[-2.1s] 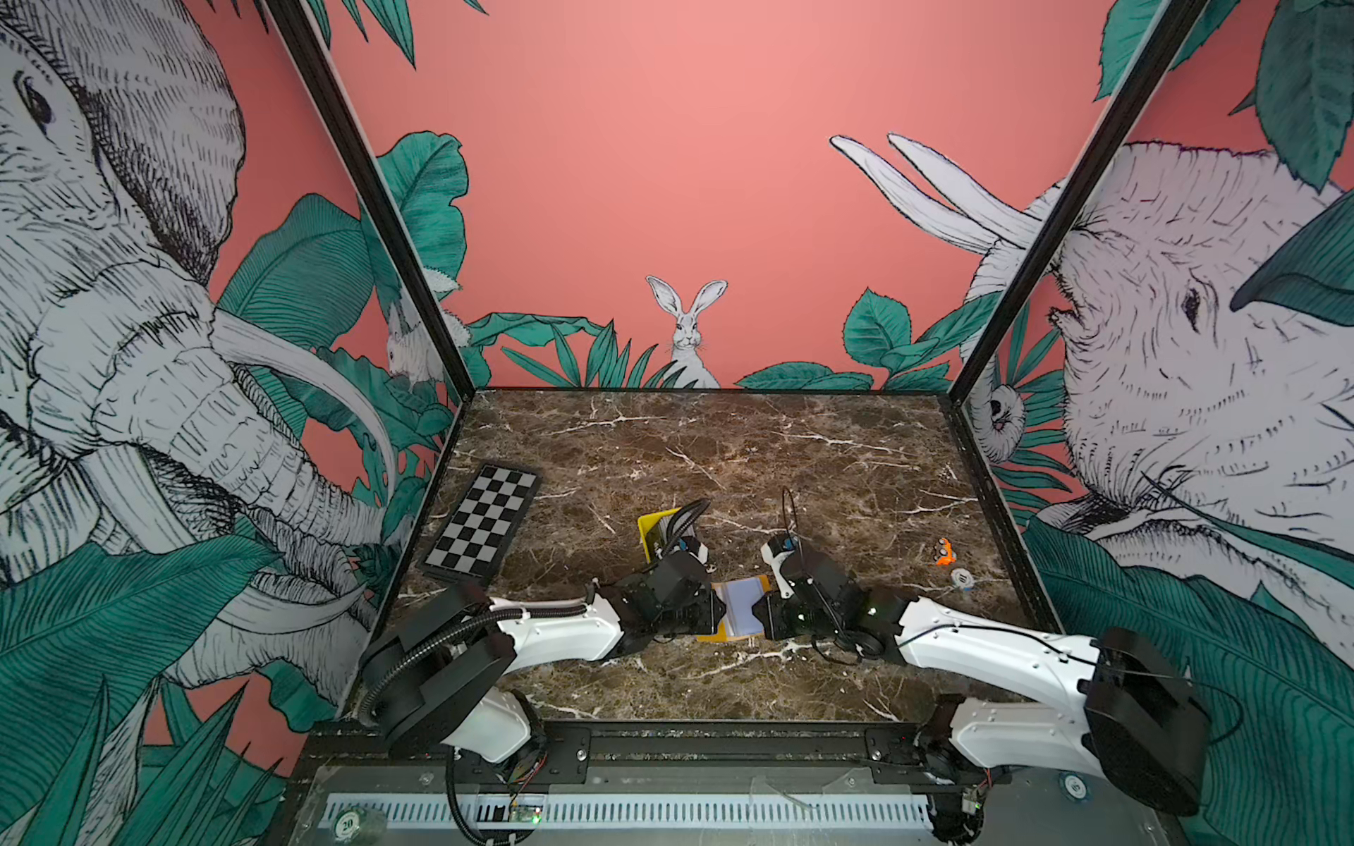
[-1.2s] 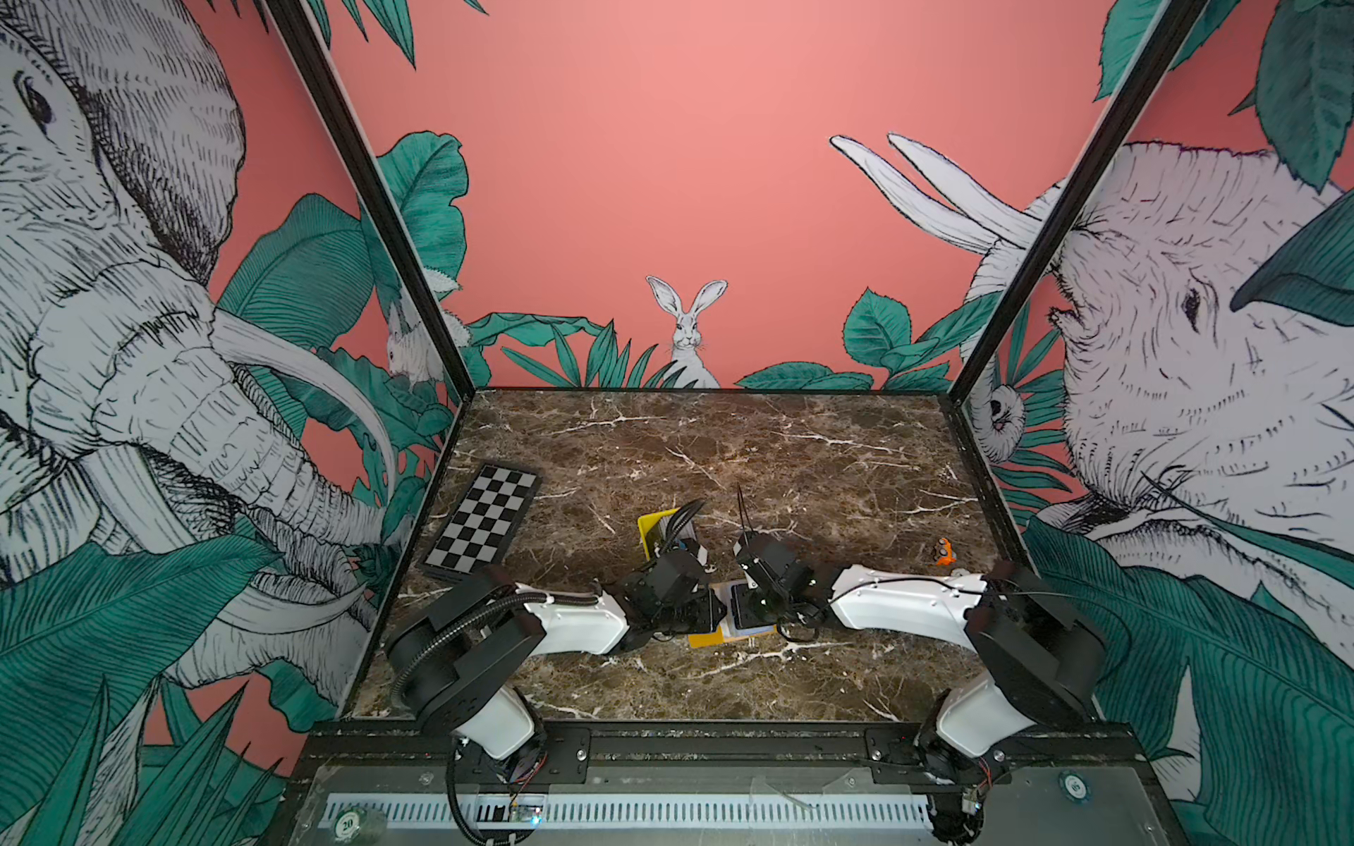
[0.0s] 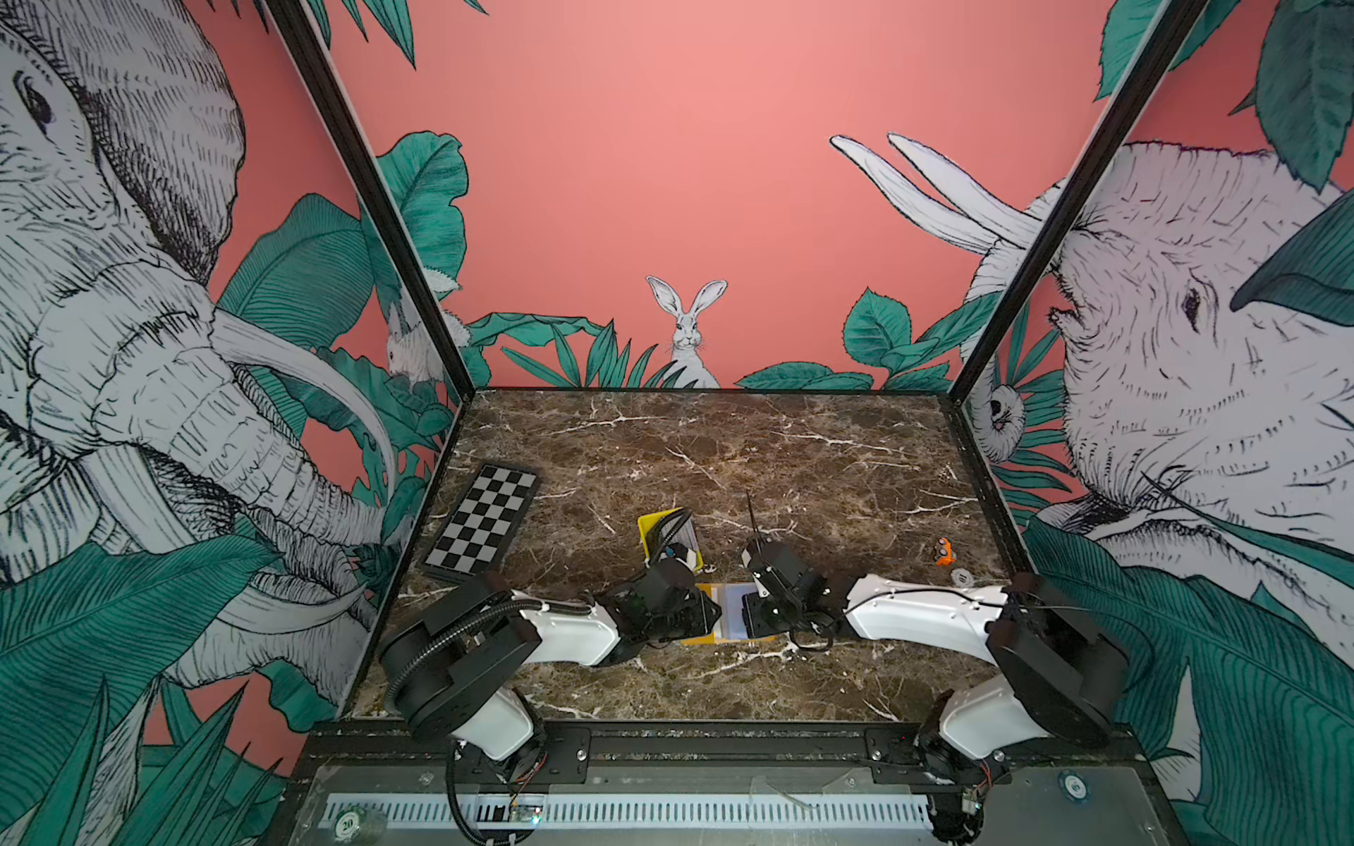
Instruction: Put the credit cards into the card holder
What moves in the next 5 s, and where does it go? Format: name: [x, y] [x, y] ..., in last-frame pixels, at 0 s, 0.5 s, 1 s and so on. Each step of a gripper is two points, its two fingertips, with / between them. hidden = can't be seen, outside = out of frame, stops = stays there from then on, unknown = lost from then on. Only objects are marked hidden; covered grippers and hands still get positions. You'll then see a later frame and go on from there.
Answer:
robot's left gripper: [712, 612]/[719, 610] [713, 614]/[720, 614] [712, 613]/[719, 613] [710, 615]/[717, 615] [710, 615]/[717, 614] [710, 615]/[717, 614] [709, 613]/[715, 612] [693, 575]/[701, 573] [650, 532]/[657, 530] stops
robot's right gripper: [737, 617]/[740, 617] [737, 611]/[740, 611] [739, 610]/[742, 610] [713, 608]/[717, 608] [720, 606]/[723, 606] [728, 609]/[731, 609] [731, 610]/[734, 609] [732, 585]/[737, 585] [694, 551]/[712, 549] [661, 541]/[702, 536] [654, 542]/[697, 536]

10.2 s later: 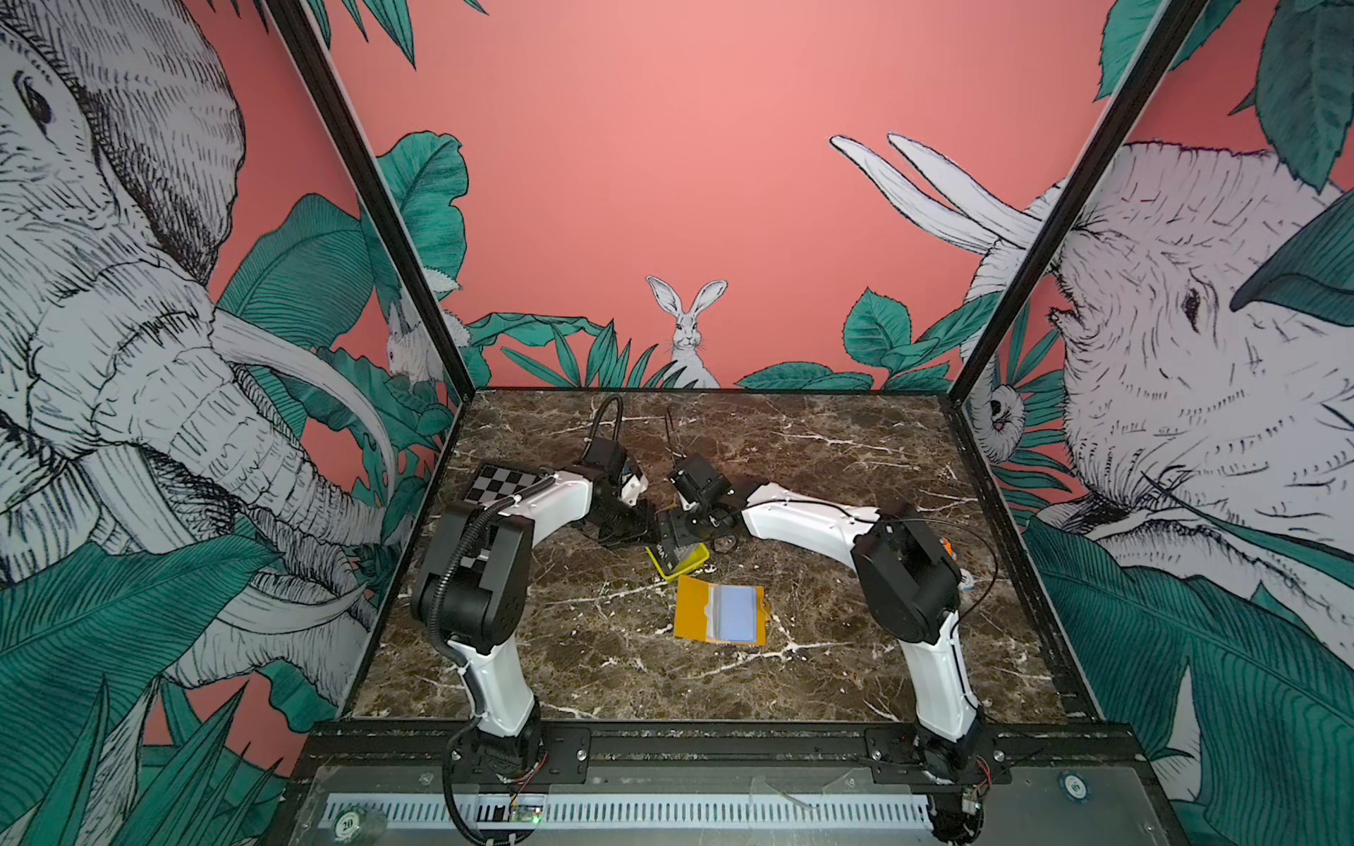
black credit card: [679, 535] [681, 537] [681, 535] [681, 535] [679, 535] [676, 535] [675, 534] [674, 531] [691, 536] [726, 549] [760, 557]
robot's left gripper: [656, 541]/[656, 541] [656, 541]/[656, 541] [657, 541]/[657, 541] [660, 541]/[660, 541] [661, 542]/[661, 542] [661, 542]/[661, 542] [660, 542]/[660, 542] [659, 542]/[659, 542] [659, 530]/[662, 529] [668, 544]/[678, 541] [698, 553]/[705, 551]
robot's right gripper: [657, 531]/[697, 525] [667, 539]/[707, 531] [659, 524]/[700, 516] [665, 531]/[704, 522] [668, 523]/[681, 520] [663, 531]/[667, 530] [663, 530]/[663, 530] [668, 513]/[668, 513] [679, 520]/[679, 520] [725, 530]/[726, 530] [768, 535]/[769, 535]

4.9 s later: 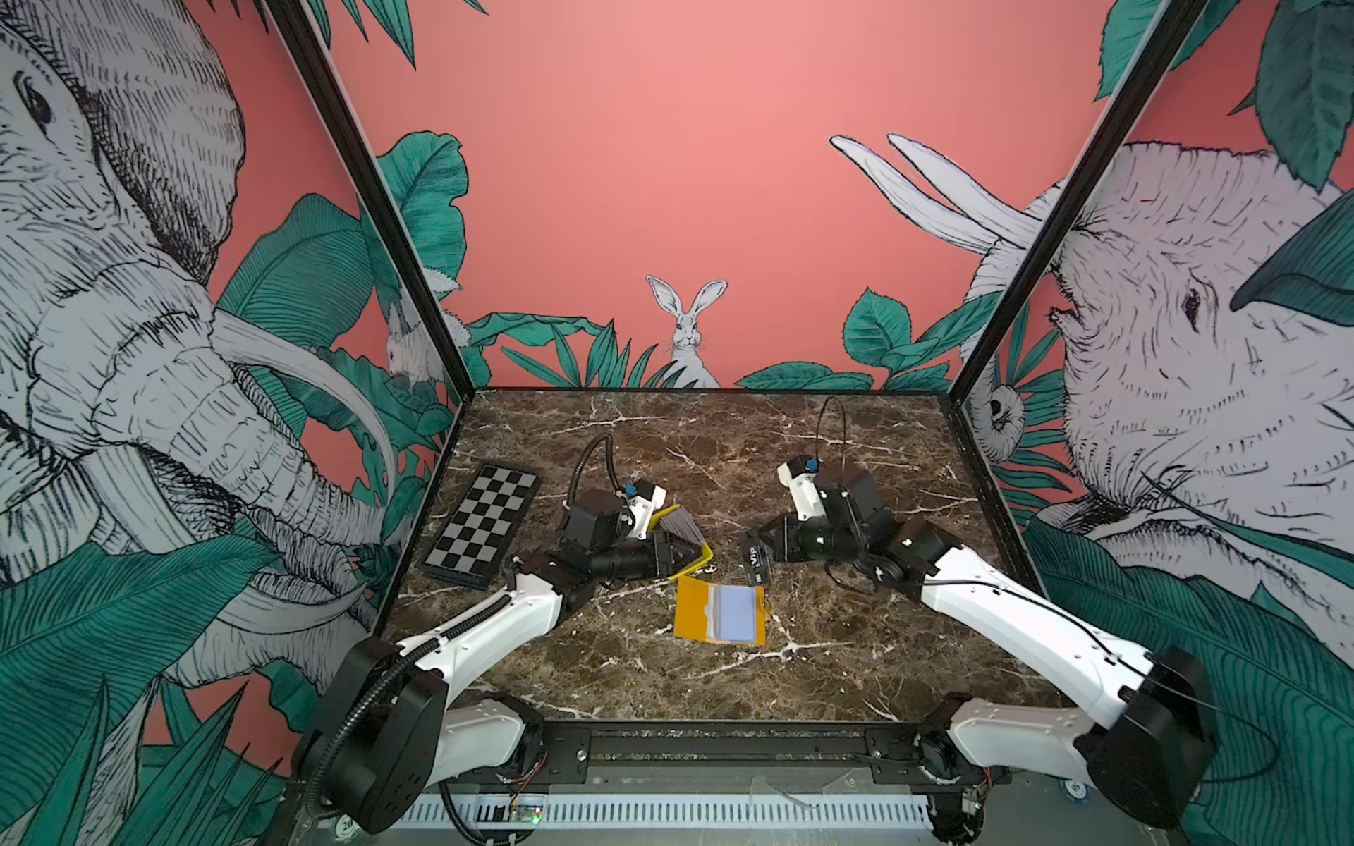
black credit card: [757, 558] [766, 552] [775, 546] [773, 544] [769, 543] [751, 545] [718, 554] [700, 580] [702, 582] [711, 594] [713, 601]
robot's left gripper: [691, 553]/[700, 551] [722, 550]/[728, 549] [738, 543]/[743, 539] [753, 543]/[755, 537] [760, 538]/[760, 536] [744, 540]/[744, 540] [706, 558]/[706, 558] [693, 578]/[693, 578] [692, 577]/[692, 577] [702, 589]/[702, 589] [706, 599]/[706, 599]
robot's right gripper: [758, 533]/[758, 533] [790, 533]/[790, 534] [795, 527]/[795, 527] [792, 519]/[792, 519] [789, 522]/[789, 522] [792, 538]/[793, 540] [773, 605]/[780, 608] [750, 617]/[773, 620] [751, 612]/[767, 613] [771, 610]/[771, 610] [772, 602]/[783, 601]

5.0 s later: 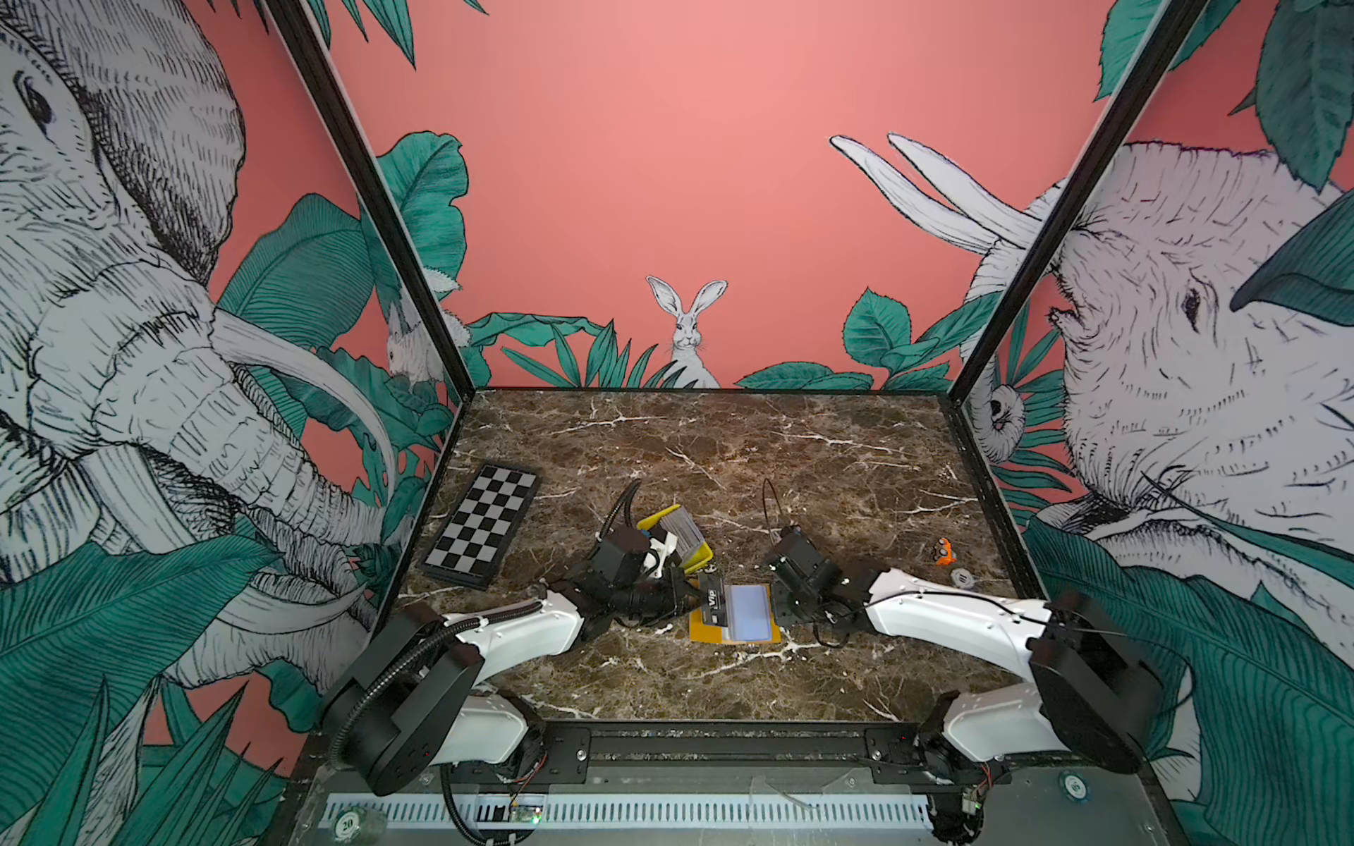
robot's right gripper: [772, 602]/[783, 601] [771, 616]/[775, 616] [767, 627]/[769, 627] stops

